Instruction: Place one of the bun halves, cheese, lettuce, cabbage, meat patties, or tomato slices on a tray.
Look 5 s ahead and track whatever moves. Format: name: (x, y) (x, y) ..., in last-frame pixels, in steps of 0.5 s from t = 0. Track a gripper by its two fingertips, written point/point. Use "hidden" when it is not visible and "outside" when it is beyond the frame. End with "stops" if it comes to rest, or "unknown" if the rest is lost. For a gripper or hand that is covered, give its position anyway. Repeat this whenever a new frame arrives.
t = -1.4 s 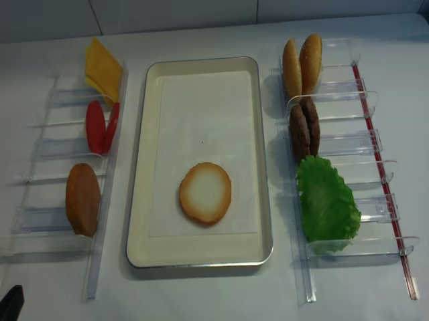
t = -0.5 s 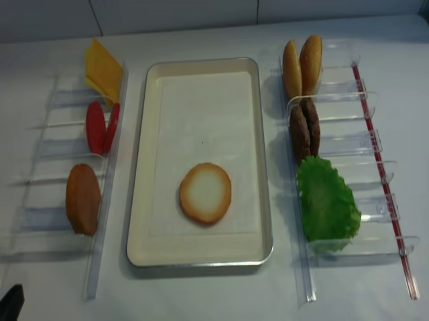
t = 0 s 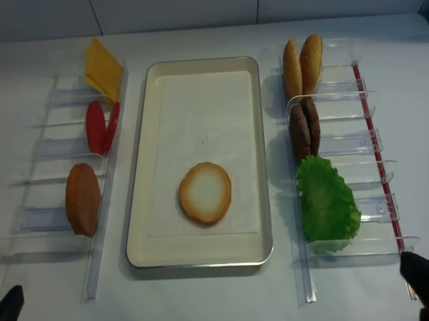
green lettuce leaf: (326, 202) (326, 202) (326, 202) (326, 202) (324, 203) (323, 203) (323, 203) (323, 202) (323, 202) (323, 200) (324, 178)
right gripper: (402, 254)/(422, 311) (378, 235)/(394, 278) (355, 216)/(366, 244) (331, 197)/(338, 211) (327, 196)/(335, 208) (325, 195)/(333, 208) (327, 196)/(334, 208) (329, 195)/(335, 206) (328, 196)/(333, 205) (331, 194)/(334, 201) (334, 173)/(336, 180)

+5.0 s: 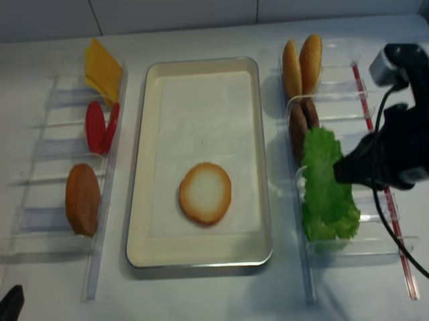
green lettuce leaf: (324, 176) (291, 169) (258, 162) (225, 155) (215, 164) (206, 173) (198, 182) (199, 184) (203, 187) (206, 189) (206, 189)
right gripper: (334, 171)/(337, 178) (299, 162)/(301, 169) (264, 153)/(266, 161) (229, 144)/(231, 152) (213, 153)/(216, 160) (198, 162)/(202, 168) (184, 171)/(188, 177) (184, 174)/(189, 179) (187, 177)/(198, 185) (191, 181)/(212, 190) (206, 171)/(230, 178)

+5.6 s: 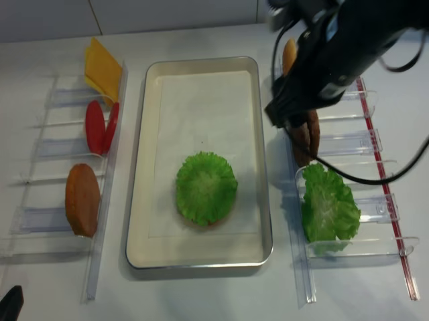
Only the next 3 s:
right gripper: (269, 115)/(296, 124) (329, 120)/(348, 133) (389, 124)/(400, 142) outside outside outside outside

